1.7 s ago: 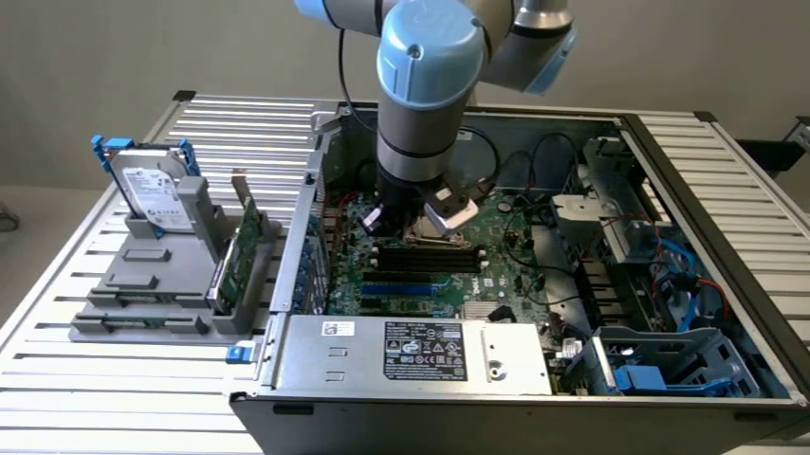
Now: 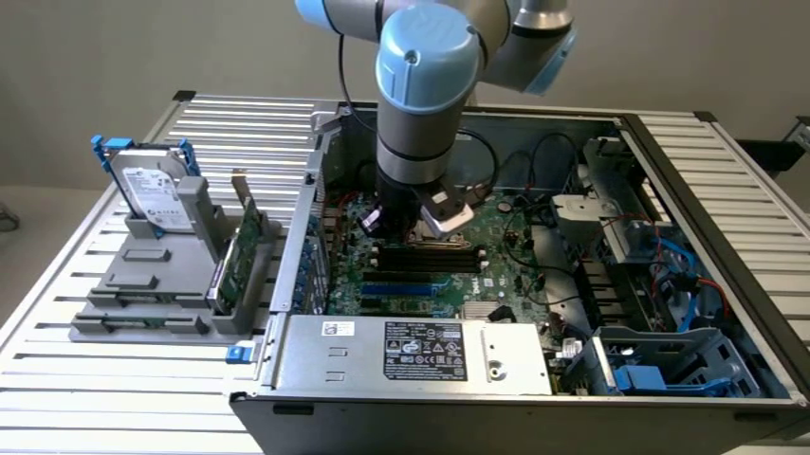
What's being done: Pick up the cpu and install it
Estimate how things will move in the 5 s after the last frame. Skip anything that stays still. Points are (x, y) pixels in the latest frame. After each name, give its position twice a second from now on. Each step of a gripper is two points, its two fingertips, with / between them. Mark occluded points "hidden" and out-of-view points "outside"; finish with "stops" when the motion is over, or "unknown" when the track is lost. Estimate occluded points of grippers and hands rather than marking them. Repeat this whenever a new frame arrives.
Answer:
gripper: (402, 238)/(402, 238) (402, 239)/(403, 239) (403, 240)/(403, 240) (402, 241)/(403, 241) (401, 242)/(401, 242) (401, 241)/(401, 241) (402, 238)/(402, 237) (403, 234)/(403, 234) (404, 227)/(405, 227) (406, 216)/(407, 216) (405, 210)/(406, 210)

